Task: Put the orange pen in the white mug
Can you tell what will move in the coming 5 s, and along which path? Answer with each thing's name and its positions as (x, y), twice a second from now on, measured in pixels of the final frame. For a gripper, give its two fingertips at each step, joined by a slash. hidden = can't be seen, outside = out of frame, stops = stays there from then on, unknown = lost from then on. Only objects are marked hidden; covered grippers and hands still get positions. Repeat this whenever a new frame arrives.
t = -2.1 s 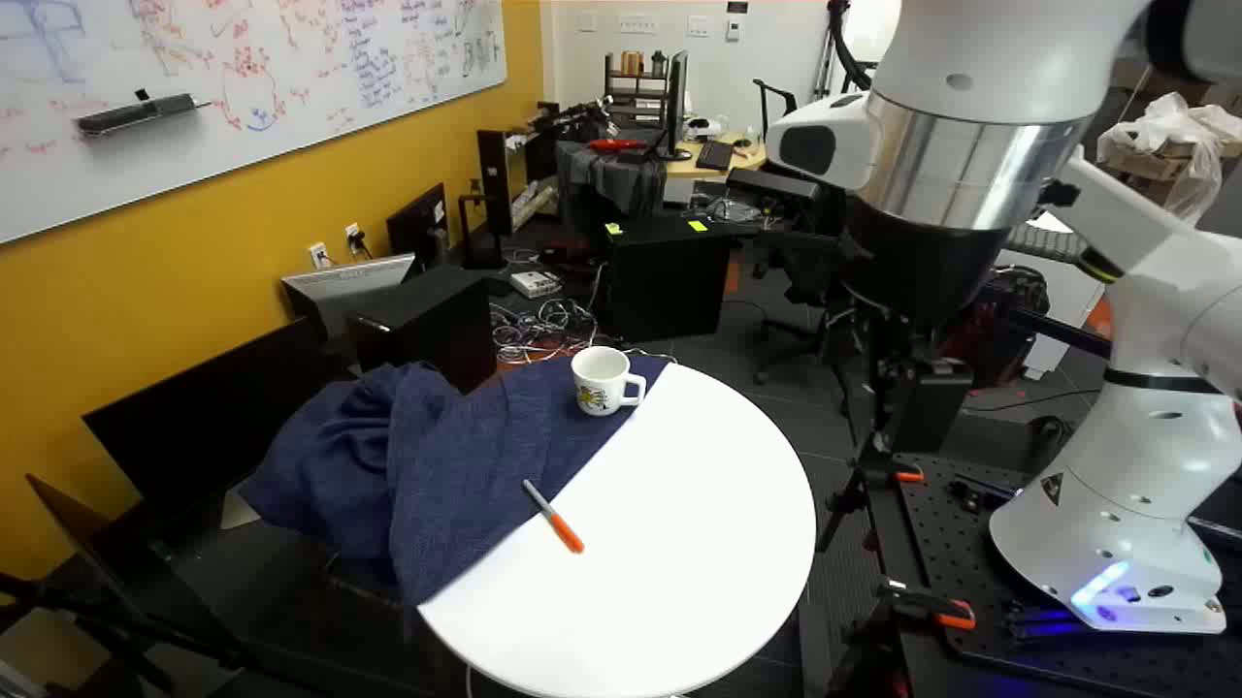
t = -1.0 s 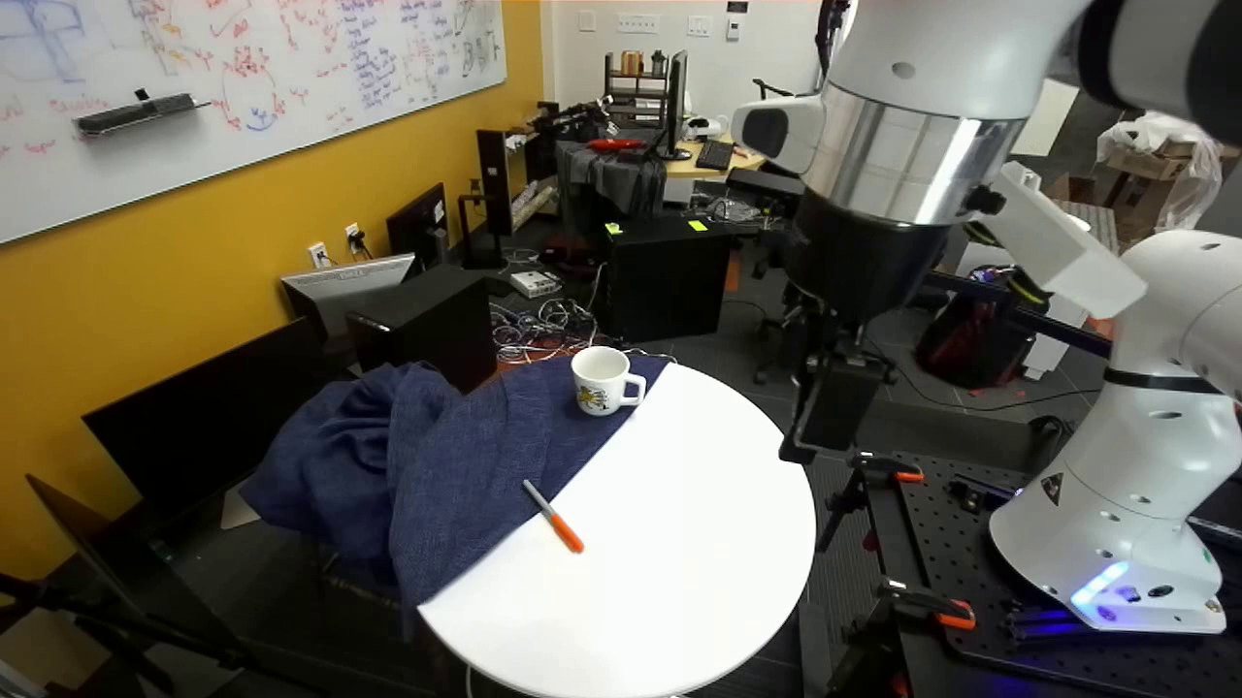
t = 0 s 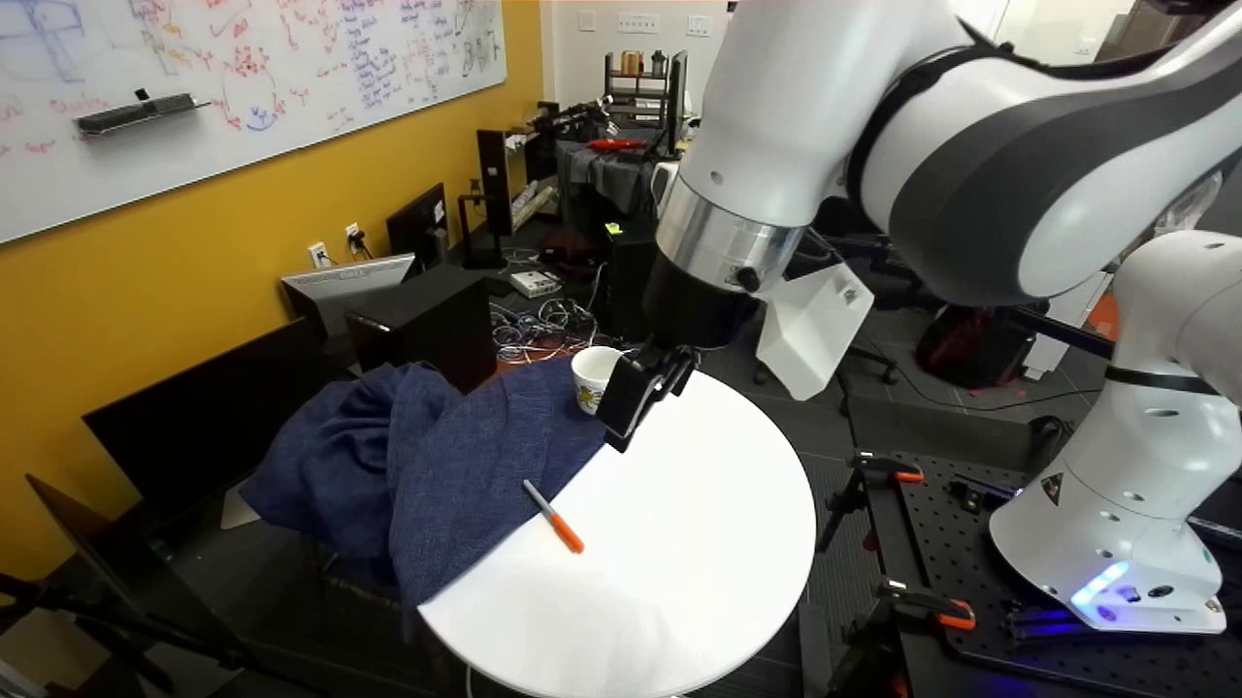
gripper: (667, 390)/(617, 441) (632, 400)/(582, 446) (619, 414)/(569, 458) (605, 448)/(557, 494) (603, 450)/(555, 496) (607, 445)/(556, 485) (594, 462)/(543, 497) (582, 479)/(531, 513) (568, 497)/(533, 521) (567, 500)/(530, 525) (564, 508)/(535, 527)

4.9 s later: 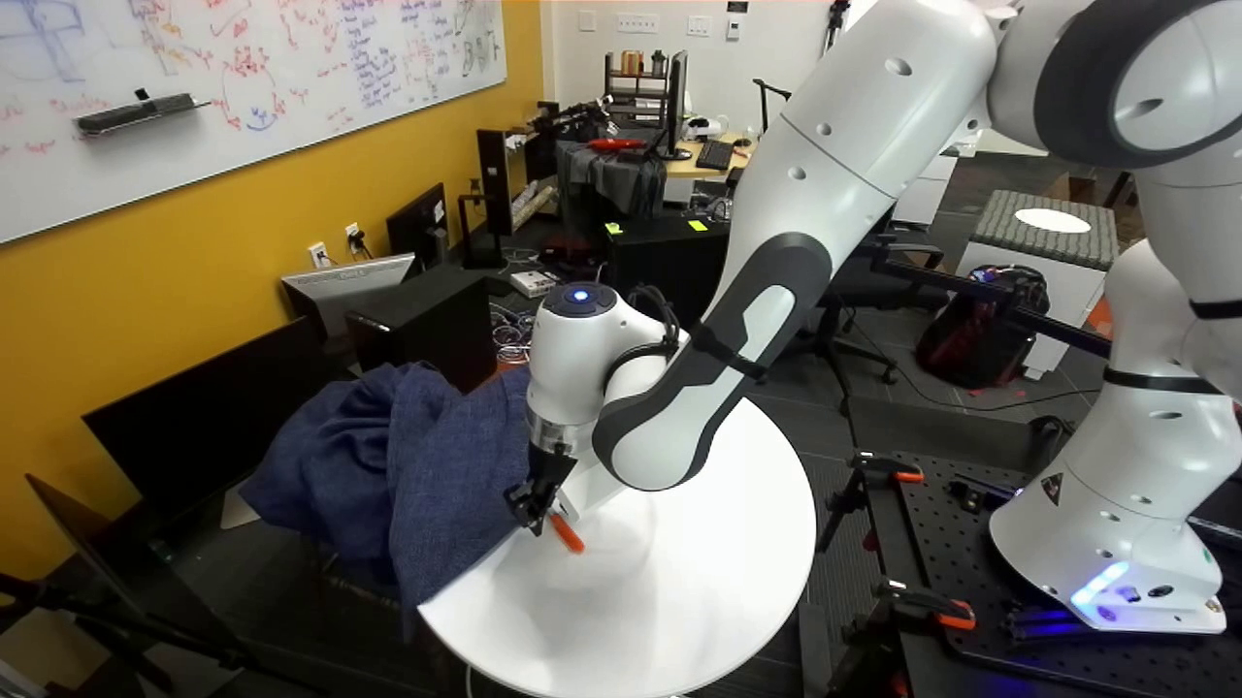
orange and grey pen: (553, 516) (551, 518) (549, 519) (546, 494) (543, 465) (543, 433) (552, 393) (571, 346) (592, 310) hidden hidden
gripper: (564, 508)/(535, 527) (554, 517)/(545, 522) (552, 517)/(545, 522) (548, 503)/(540, 508) (543, 471)/(536, 476) (549, 434)/(541, 438) (555, 396)/(547, 401) (576, 346)/(567, 350) (601, 306)/(593, 309) (617, 294)/(609, 296) (625, 292)/(617, 294)

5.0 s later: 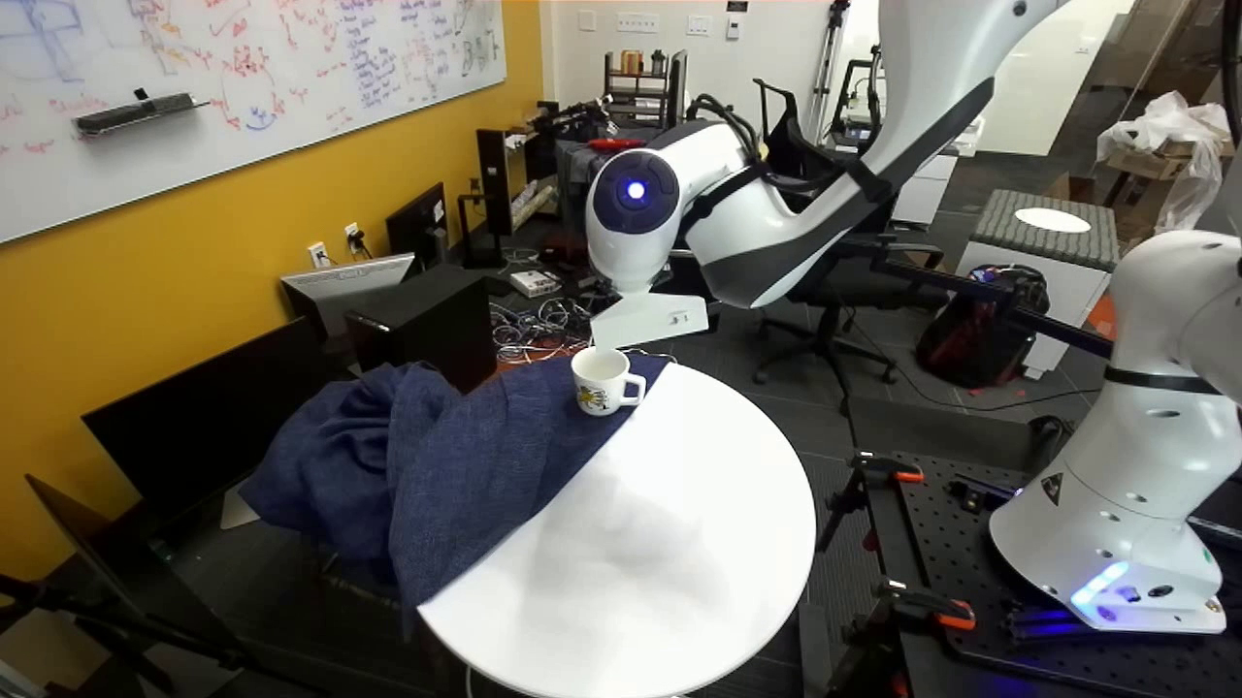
gripper: (625, 292)/(617, 294) (619, 303)/(611, 304) (604, 310)/(596, 311) (594, 326)/(586, 327) (585, 345)/(577, 347) (583, 353)/(575, 354) (586, 358)/(579, 360) (605, 359)/(573, 366) (616, 353)/(566, 365) (623, 351)/(571, 360) (628, 342)/(575, 350)

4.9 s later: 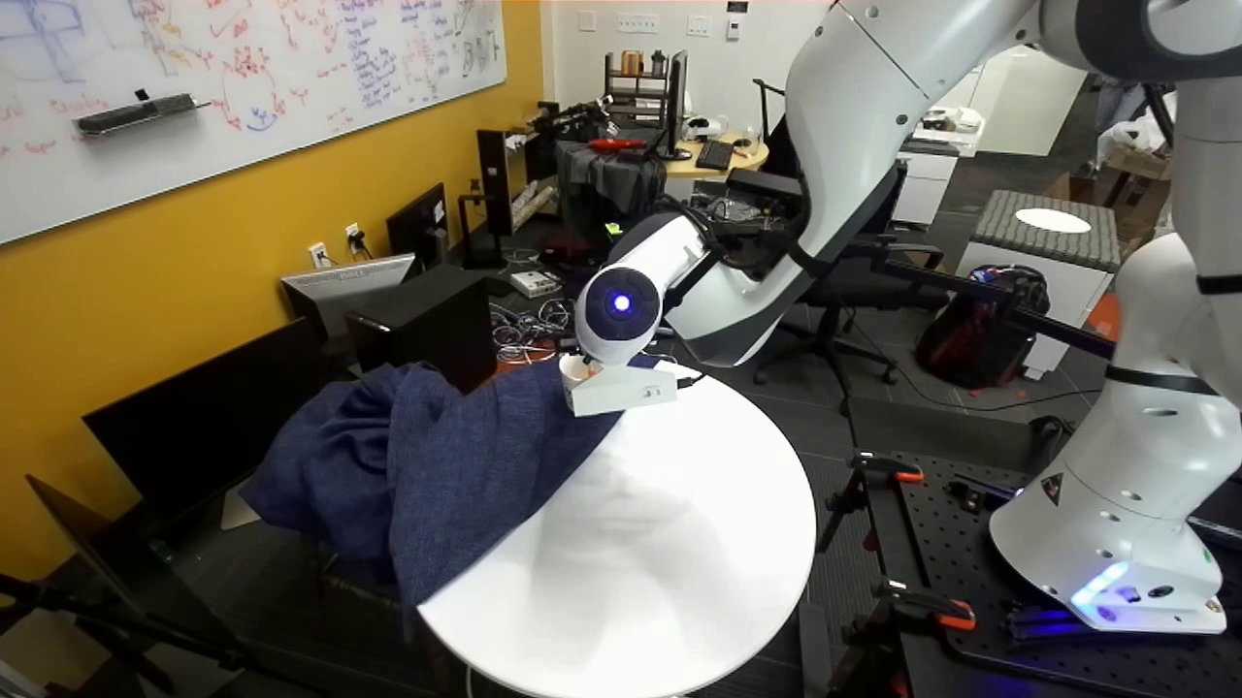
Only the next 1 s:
gripper: (628, 343)/(575, 351) (614, 343)/(561, 352) (595, 356)/(546, 370)

